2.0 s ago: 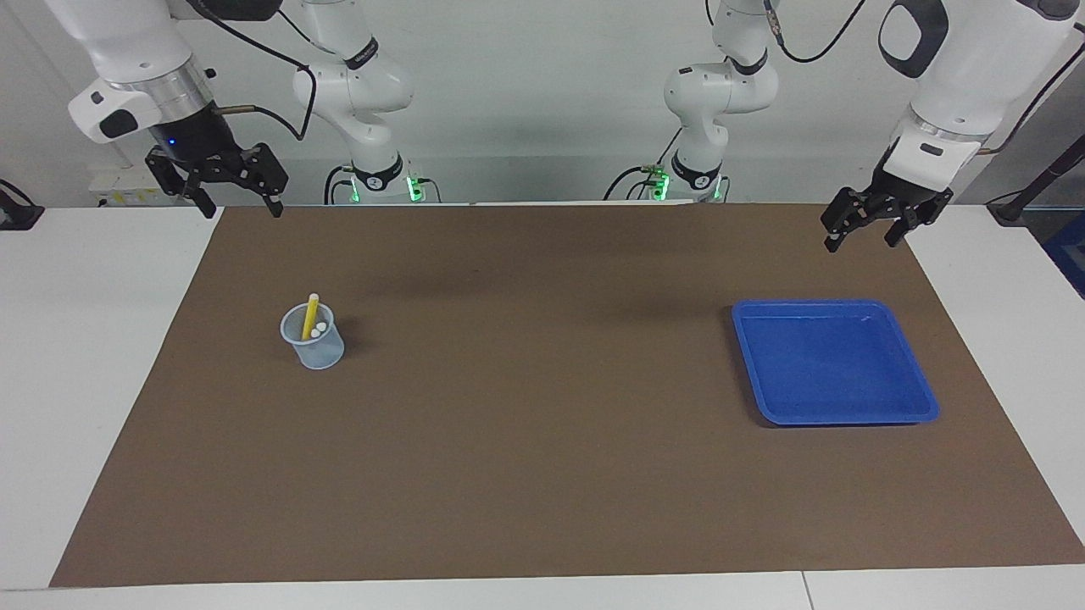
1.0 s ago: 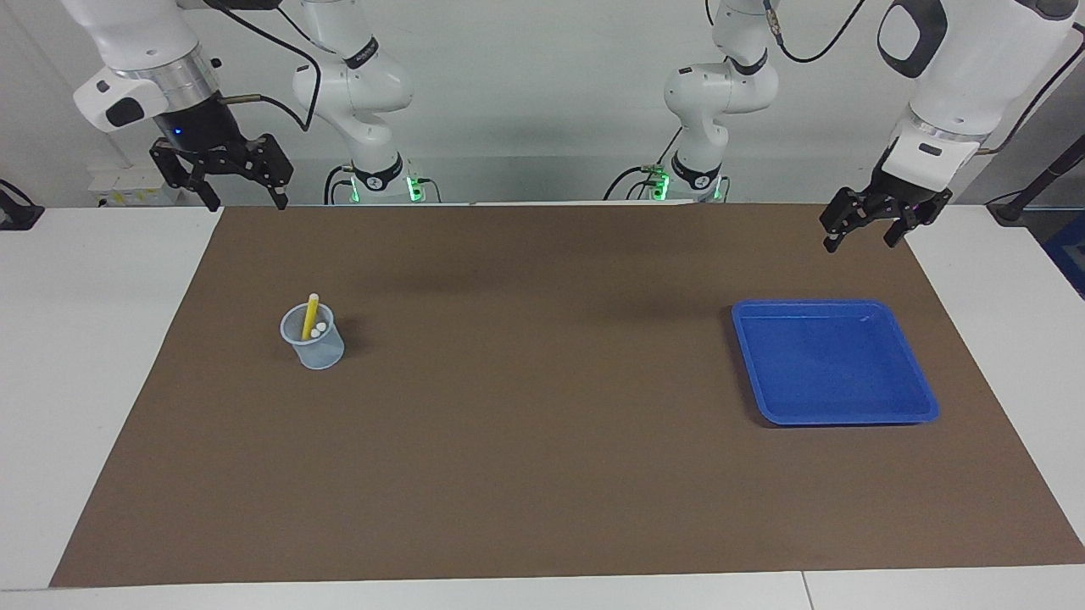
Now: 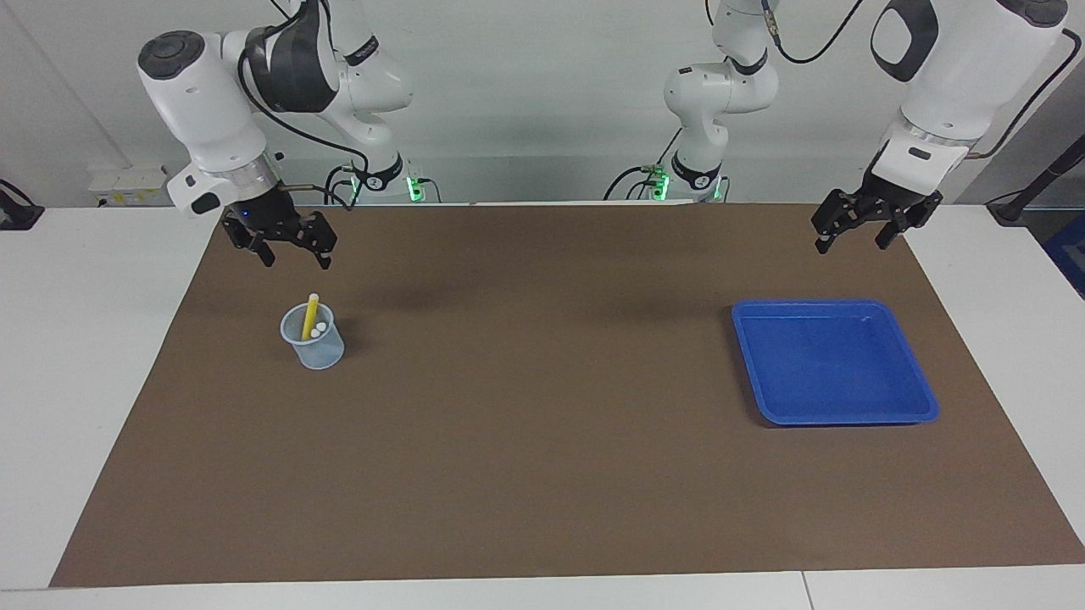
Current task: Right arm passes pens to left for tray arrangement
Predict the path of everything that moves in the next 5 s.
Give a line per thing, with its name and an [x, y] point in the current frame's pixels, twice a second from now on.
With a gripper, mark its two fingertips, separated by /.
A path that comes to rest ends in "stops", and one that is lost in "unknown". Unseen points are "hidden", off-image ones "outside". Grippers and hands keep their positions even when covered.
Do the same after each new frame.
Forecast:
yellow pen: [309, 327] [309, 327] [309, 327] [309, 327] [309, 327] [309, 327] [311, 330] [305, 325] [280, 305] [336, 295] [435, 296]
robot's left gripper: [825, 248]/[881, 243] [818, 252]/[874, 248] [813, 253]/[868, 250] [796, 252]/[845, 251] [765, 247]/[807, 245] [731, 246]/[768, 243] [702, 251]/[731, 247] [701, 277]/[713, 267] [691, 293]/[694, 275] [678, 291]/[682, 271] [669, 287]/[667, 264]
robot's right gripper: [273, 263]/[325, 266] [288, 284]/[336, 288] [297, 286]/[338, 289] [290, 296]/[327, 298] [296, 299]/[326, 301] [303, 301]/[322, 302] [309, 302]/[317, 302] [300, 301]/[309, 301] [264, 271]/[274, 272] [316, 264]/[326, 263] [426, 262]/[434, 261]

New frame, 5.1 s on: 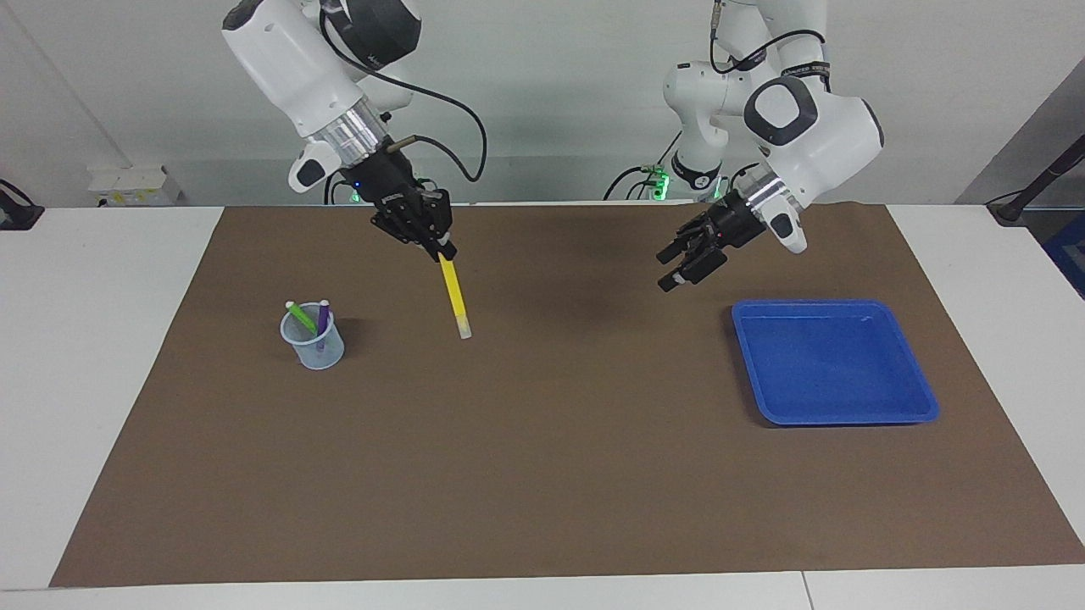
yellow pen: [454, 297] [531, 269] [568, 244] [572, 239] [576, 234] [576, 234] [576, 234] [578, 234] [580, 230] stops
robot's left gripper: [664, 287]/[661, 262] [653, 287]/[637, 258] [630, 287]/[608, 253] [602, 281]/[580, 245] [586, 269]/[577, 236] [587, 265]/[581, 235] [581, 260]/[577, 238] [581, 255]/[577, 237] [580, 245]/[578, 236] [580, 242]/[579, 234] [580, 236]/[579, 229]
robot's right gripper: [443, 259]/[452, 258] [516, 235]/[524, 233] [554, 212]/[562, 209] [563, 204]/[571, 201] [565, 201]/[574, 198] [565, 201]/[574, 198] [565, 201]/[574, 198] [565, 201]/[574, 198] [561, 205]/[570, 201] [560, 204]/[571, 200] [536, 208]/[580, 192]

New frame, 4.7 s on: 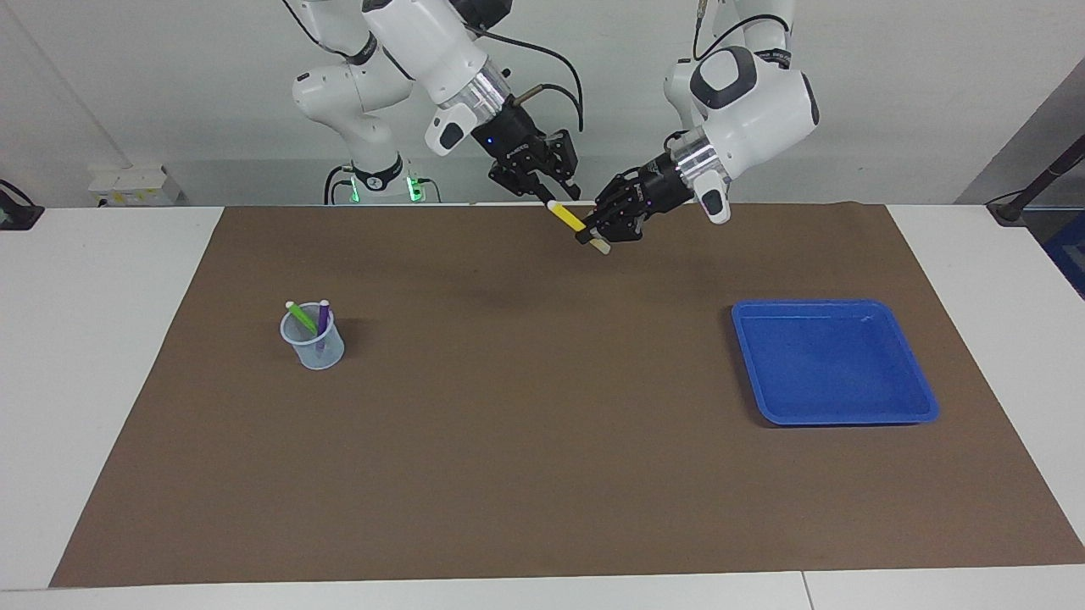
yellow pen: [578, 227] [579, 223] [588, 216] [605, 207] [635, 211] [689, 228] [740, 249] [765, 280] [772, 311] [780, 336] [786, 354]
robot's left gripper: [580, 239]/[579, 232] [581, 235]/[580, 229] [584, 228]/[586, 223] [596, 217]/[600, 213] [630, 219]/[635, 219] [686, 237]/[693, 237] [739, 252]/[748, 252] [760, 289]/[769, 289] [767, 320]/[776, 320] [777, 346]/[785, 346] [780, 365]/[789, 364]
robot's right gripper: [555, 206]/[577, 198] [517, 218]/[561, 204] [405, 263]/[448, 260] [307, 283]/[359, 286] [300, 290]/[350, 294] [309, 302]/[343, 307] [311, 310]/[340, 314] [315, 310]/[339, 314] [322, 311]/[333, 313] [321, 310]/[330, 312] [300, 306]/[310, 308]

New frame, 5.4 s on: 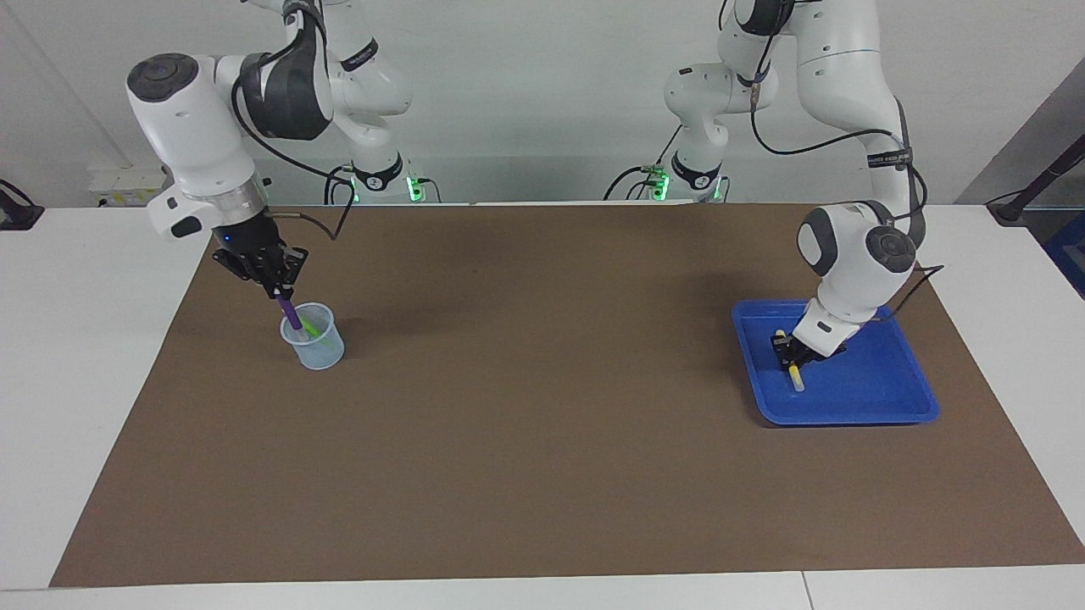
purple pen: [297, 322] [334, 309] [410, 297] [487, 288] [544, 282] [573, 274] [577, 276] [585, 269] stops
robot's left gripper: [786, 369]/[794, 369] [776, 373]/[803, 370] [784, 374]/[817, 369] [795, 382]/[809, 365] [793, 384]/[787, 353] [757, 353]/[748, 317] [736, 329]/[726, 289] [697, 328]/[686, 286] [624, 329]/[615, 286] [600, 325]/[592, 282] [613, 309]/[607, 266]
robot's right gripper: [277, 296]/[288, 297] [309, 281]/[320, 280] [397, 272]/[407, 271] [459, 260]/[468, 258] [528, 252]/[537, 251] [555, 247]/[564, 245] [559, 251]/[568, 250] [568, 245]/[577, 244] stops

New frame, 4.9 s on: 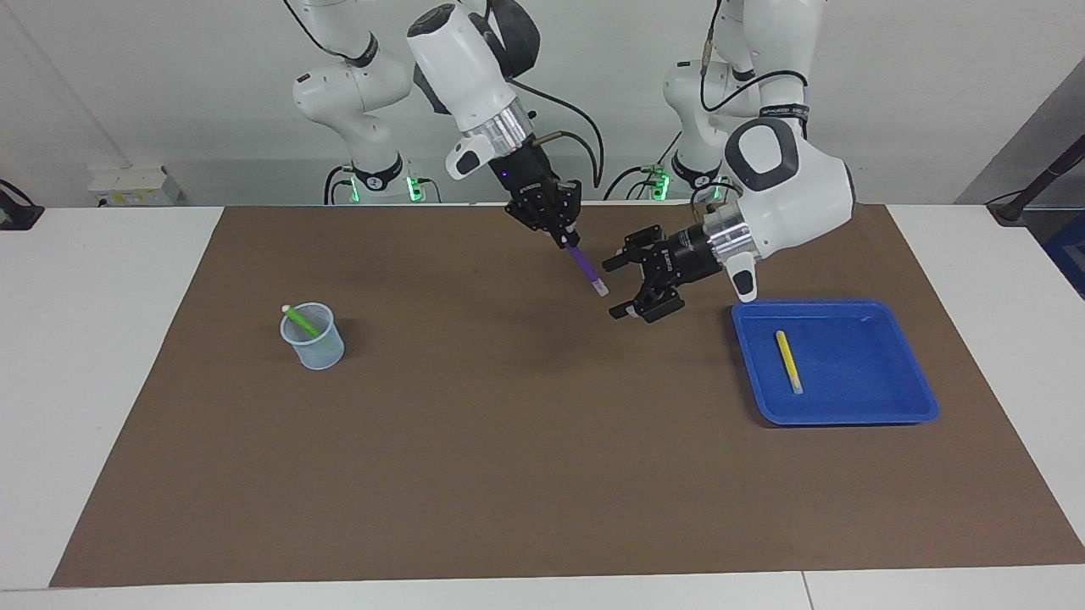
purple pen: [585, 268] [585, 268] [585, 268] [585, 268] [584, 269] [584, 267] [586, 263] [596, 260] [600, 251] [637, 251] [701, 266]
robot's left gripper: [614, 313]/[606, 270] [609, 303]/[605, 263] [609, 301]/[602, 259] [587, 298]/[581, 259] [576, 288]/[573, 264] [574, 278]/[573, 264] [574, 270]/[574, 261] [583, 266]/[583, 257] [588, 258]/[589, 251] [621, 251]/[627, 247] [692, 269]/[700, 268]
robot's right gripper: [567, 246]/[576, 245] [566, 247]/[576, 245] [566, 247]/[576, 245] [566, 247]/[575, 245] [566, 247]/[575, 245] [566, 247]/[575, 246] [564, 250]/[573, 249] [558, 250]/[578, 247] [502, 268]/[545, 263] [370, 301]/[420, 297] [276, 306]/[331, 295]

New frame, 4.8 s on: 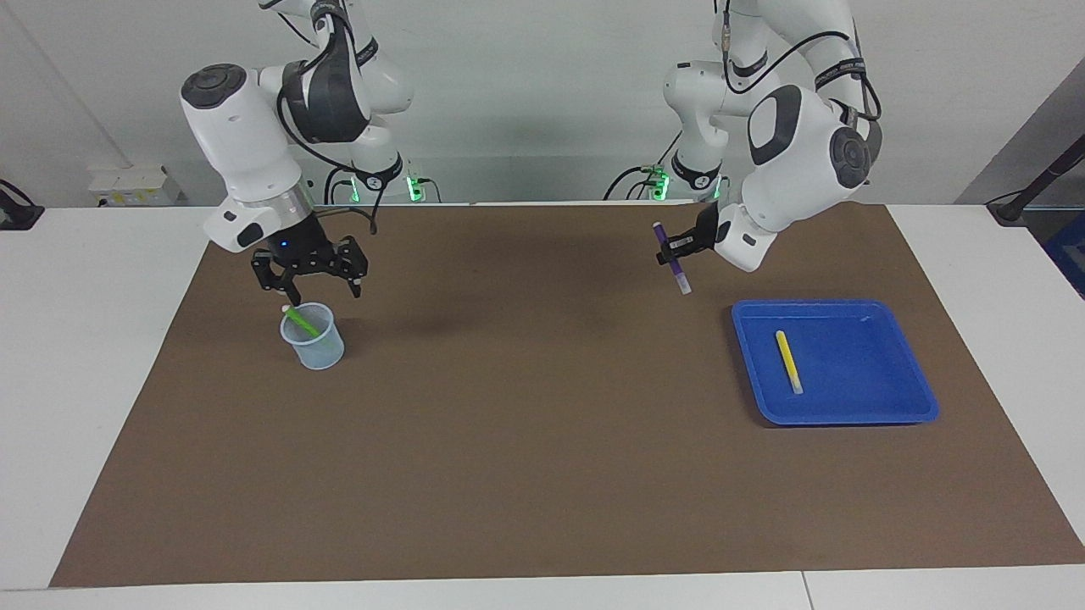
purple pen: [673, 258] [751, 281] [814, 302] [843, 326] [842, 347] [839, 359] stops
green pen: [310, 329] [310, 329] [310, 329] [310, 329] [308, 329] [306, 329] [307, 322] [314, 309] [370, 306] [445, 305] [506, 297]
robot's left gripper: [662, 261]/[669, 259] [743, 279]/[751, 279] [806, 302]/[816, 302] [836, 324]/[846, 324] [833, 349]/[842, 348] [827, 361]/[835, 360] [827, 364]/[835, 363] [817, 370]/[847, 364] [822, 370]/[863, 360] [808, 360]/[850, 353] [775, 341]/[809, 328]
robot's right gripper: [299, 303]/[355, 295] [278, 313]/[324, 302] [281, 309]/[312, 300] [279, 310]/[306, 303] [285, 314]/[303, 309] [290, 312]/[300, 310] [292, 309]/[302, 306] [283, 291]/[294, 289] [344, 287]/[354, 286] [428, 289]/[437, 288] [478, 277]/[486, 276]

